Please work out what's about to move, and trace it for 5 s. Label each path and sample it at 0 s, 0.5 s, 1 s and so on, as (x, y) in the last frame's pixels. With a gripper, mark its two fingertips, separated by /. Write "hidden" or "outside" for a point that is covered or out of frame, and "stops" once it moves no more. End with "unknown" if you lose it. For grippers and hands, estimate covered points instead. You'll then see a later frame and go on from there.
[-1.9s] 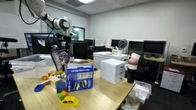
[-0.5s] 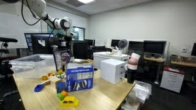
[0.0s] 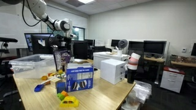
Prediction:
gripper: (69, 54)/(67, 53) (67, 56)/(65, 55) (67, 57)/(64, 55) (67, 56)/(64, 54) (66, 56)/(63, 55) (66, 57)/(63, 55) (65, 57)/(64, 57) (64, 57)/(64, 57) (65, 57)/(65, 57) (67, 56)/(67, 56) (68, 54)/(68, 54)

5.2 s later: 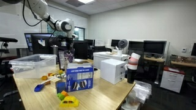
purple snack bag: (66, 60) (68, 59) (70, 57) (71, 54) (71, 51) (66, 42) (55, 35) (46, 41) (44, 47) (45, 53) (46, 58)
gripper: (69, 54)/(69, 54) (70, 52)/(70, 52) (72, 50)/(71, 50) (73, 48)/(73, 48) (73, 43)/(73, 43) (70, 33)/(69, 33) (59, 25)/(59, 25) (49, 30)/(49, 29) (45, 37)/(45, 37) (43, 43)/(43, 43) (49, 48)/(49, 48)

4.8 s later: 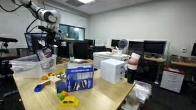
gripper: (47, 47)/(47, 47) (50, 49)/(50, 49) (49, 50)/(49, 50) (49, 50)/(49, 50) (50, 50)/(49, 50) (52, 49)/(47, 47) (62, 45)/(55, 42) (75, 41)/(69, 39) (80, 42)/(74, 41) (83, 42)/(79, 43) (78, 44)/(76, 45)

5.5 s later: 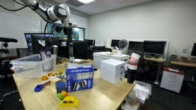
gripper: (72, 47)/(71, 47) (68, 46)/(66, 45) (70, 48)/(68, 47) (72, 52)/(72, 52) (72, 54)/(73, 53) (72, 55)/(72, 54) (73, 57)/(74, 56) (73, 61)/(75, 59) (72, 65)/(74, 63) (73, 69)/(75, 65) (74, 74)/(77, 70)

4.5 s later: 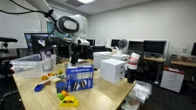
gripper: (73, 69)/(76, 66) (74, 74)/(77, 70) (75, 75)/(77, 72) (75, 74)/(76, 73) (75, 71)/(75, 71) (78, 67)/(78, 67) (78, 66)/(79, 65) (77, 60)/(78, 59) (74, 56)/(72, 54) (70, 58)/(64, 55) (67, 62)/(58, 59)

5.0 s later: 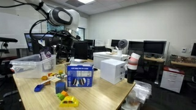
blue Oreo box: (80, 75) (80, 75) (80, 75) (80, 75) (80, 75) (80, 75) (80, 75) (80, 76) (79, 77) (78, 75) (79, 70)
gripper: (67, 62)/(58, 59) (74, 62)/(63, 62) (77, 66)/(66, 65) (77, 69)/(67, 68) (76, 71)/(65, 69) (77, 73)/(67, 72) (75, 77)/(66, 76) (72, 78)/(68, 78) (68, 79)/(67, 79) (68, 74)/(68, 74) (70, 70)/(69, 70)

